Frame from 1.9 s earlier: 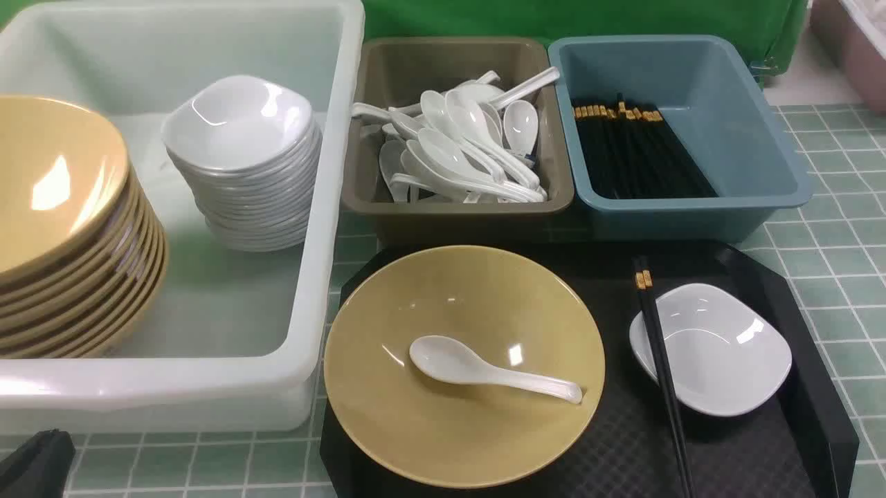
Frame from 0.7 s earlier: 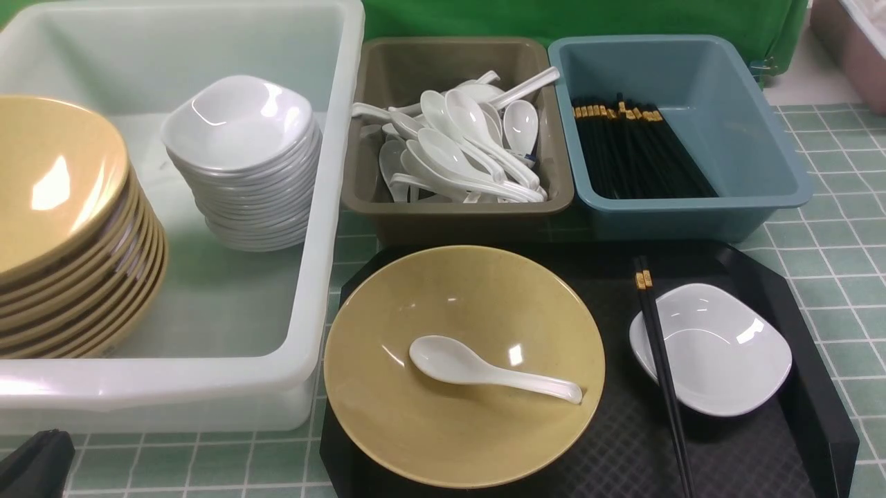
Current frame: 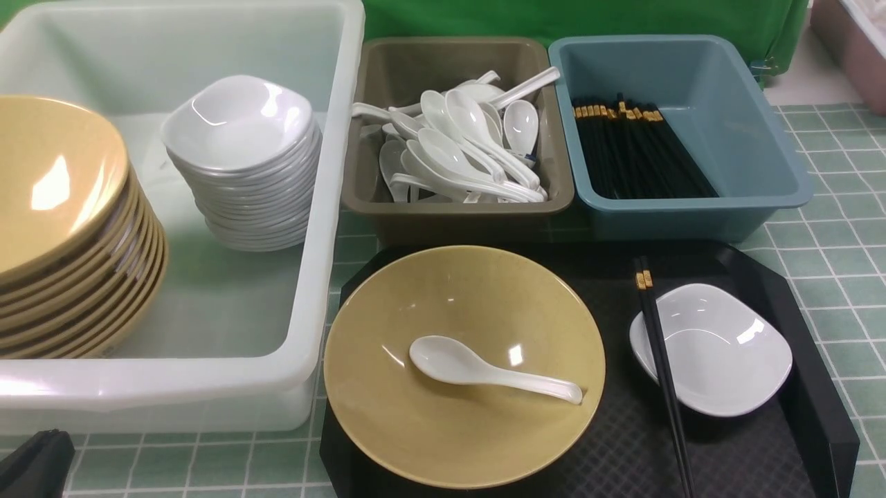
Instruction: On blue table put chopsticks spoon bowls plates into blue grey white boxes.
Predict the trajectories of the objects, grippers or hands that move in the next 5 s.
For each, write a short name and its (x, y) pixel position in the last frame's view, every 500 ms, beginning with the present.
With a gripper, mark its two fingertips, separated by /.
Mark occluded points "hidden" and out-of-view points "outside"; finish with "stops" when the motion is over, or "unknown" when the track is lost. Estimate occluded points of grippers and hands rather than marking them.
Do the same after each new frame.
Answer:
black chopsticks with gold bands: (664, 379) (664, 379) (664, 379) (664, 379) (664, 379) (664, 379) (664, 379) (669, 380) (706, 386) (689, 195) (667, 89)
robot's left gripper: (59, 447)/(60, 447) (99, 427)/(99, 427) (99, 411)/(99, 410) (67, 358)/(67, 358) (69, 341)/(69, 341) (310, 386)/(310, 386) (361, 436)/(361, 437) (351, 420)/(351, 421) (351, 419)/(351, 420) (461, 252)/(461, 253) outside
robot's right gripper: outside outside outside outside outside (736, 321)/(748, 314) (645, 340)/(689, 324) (641, 352)/(681, 338) (659, 355)/(675, 349) (653, 154)/(670, 146) outside

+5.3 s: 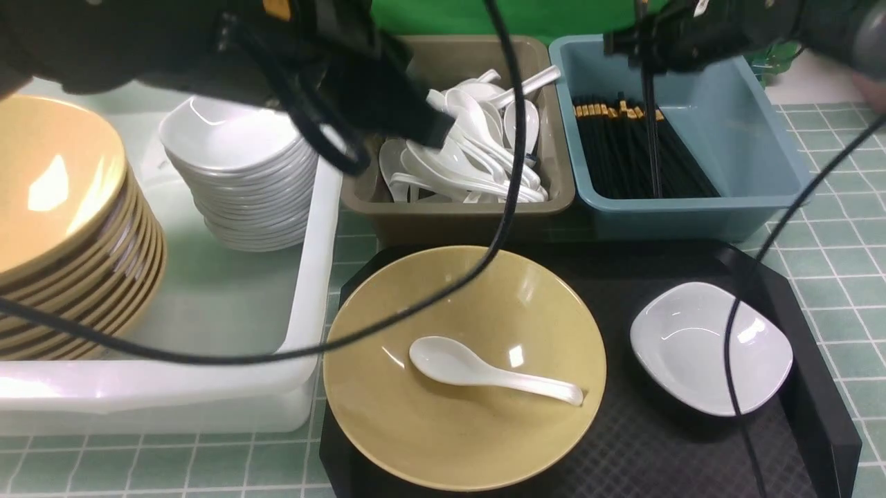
black chopsticks with gold bands: (649, 102) (616, 149) hidden hidden hidden (617, 151) stops
white soup spoon: (487, 369) (487, 369) (487, 369) (487, 369) (467, 283) (446, 196) (462, 44) (462, 138) stops
large yellow bowl: (464, 367) (464, 367) (464, 367) (464, 367) (464, 367) (464, 367) (464, 367) (464, 367) (464, 367) (464, 367) (481, 370)
robot's left gripper: (410, 96)/(410, 96) (304, 180)/(305, 181) (159, 380)/(159, 381) (155, 375)/(156, 375) (172, 361)/(173, 362) (255, 203)/(256, 203) (303, 104)/(303, 104) (329, 146)/(329, 147) (421, 212)/(427, 216) (413, 219)/(446, 250) (414, 282)/(443, 309)
robot's right gripper: (629, 66)/(645, 65) (638, 80)/(675, 69) (494, 194)/(524, 161) (491, 398)/(510, 345) (511, 403)/(516, 386) (477, 221)/(486, 204) (470, 76)/(486, 67) (489, 51)/(546, 24) (553, 66)/(595, 34) (710, 244)/(739, 212) (717, 275)/(743, 243)

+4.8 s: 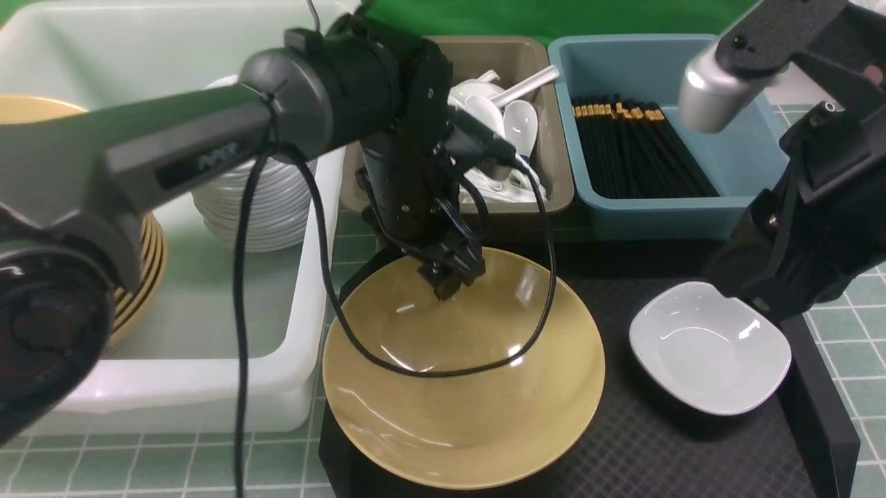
large yellow bowl: (464, 367) (508, 375) (445, 255) (157, 103) (21, 125) (17, 168) stops
small white dish: (710, 349) (710, 349) (710, 349) (710, 349) (710, 349) (710, 349) (710, 349) (710, 349) (710, 349) (710, 349) (622, 233)
robot's left gripper: (415, 255)/(445, 285) (424, 305)/(434, 312) (402, 181)/(402, 181) outside outside outside outside (157, 62)/(222, 65) (572, 263)/(621, 294) (634, 310)/(678, 339) (661, 343)/(668, 348)
robot's right gripper: (718, 278)/(746, 246) (713, 250)/(722, 238) (636, 164)/(639, 159) (376, 115)/(379, 108) (359, 201)/(361, 193) (360, 198)/(362, 188) (432, 150)/(436, 140) (595, 56)/(602, 46) outside outside outside

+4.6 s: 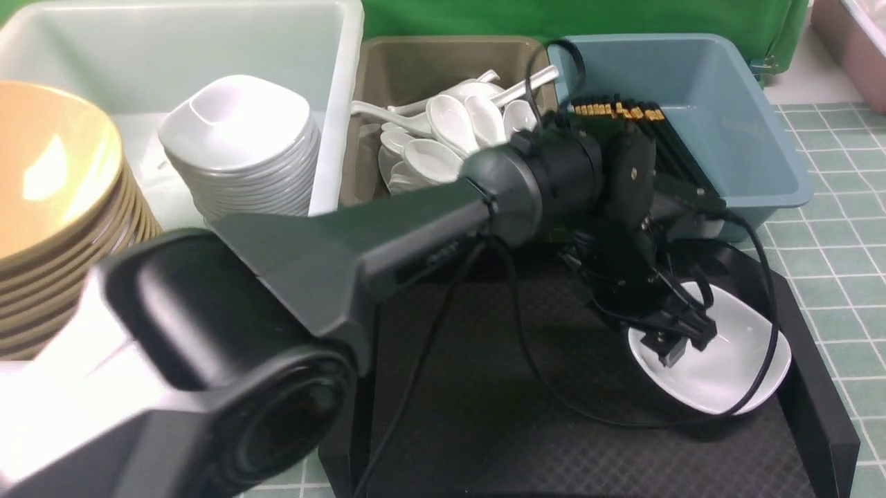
small white dish: (710, 349) (599, 205) (489, 61) (215, 52) (235, 94) (216, 108) (238, 122) stops
robot's left gripper: (636, 326)/(677, 353) (668, 338)/(671, 340) (495, 20)/(495, 21) (133, 21)/(133, 21) (183, 88)/(186, 88) (140, 60)/(188, 64) outside outside outside outside outside
robot's right gripper: outside outside (776, 212)/(781, 206) (448, 197)/(452, 190) (432, 236)/(435, 229) (449, 239)/(452, 232) (503, 165)/(507, 156) (664, 242)/(669, 228) (808, 243)/(815, 225) (808, 240)/(817, 220) (802, 260)/(811, 239)

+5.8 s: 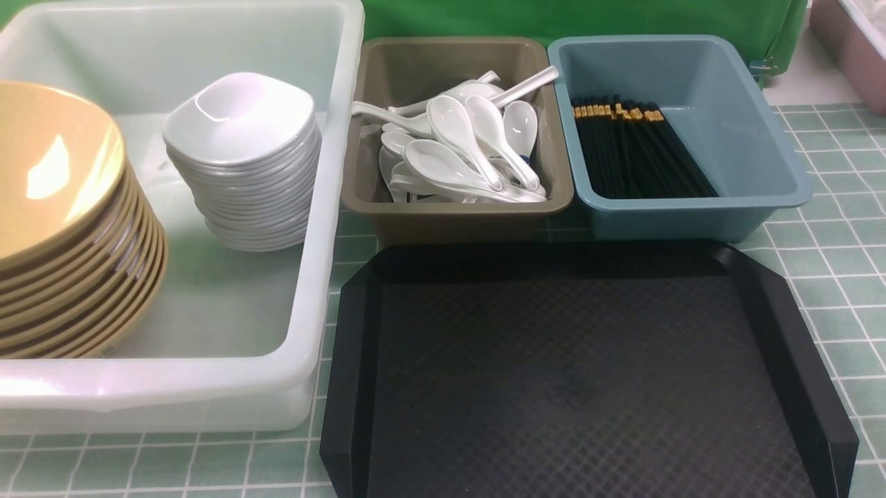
robot's left gripper: outside outside outside outside outside outside (61, 446)/(61, 446) (50, 447)/(50, 447) stops

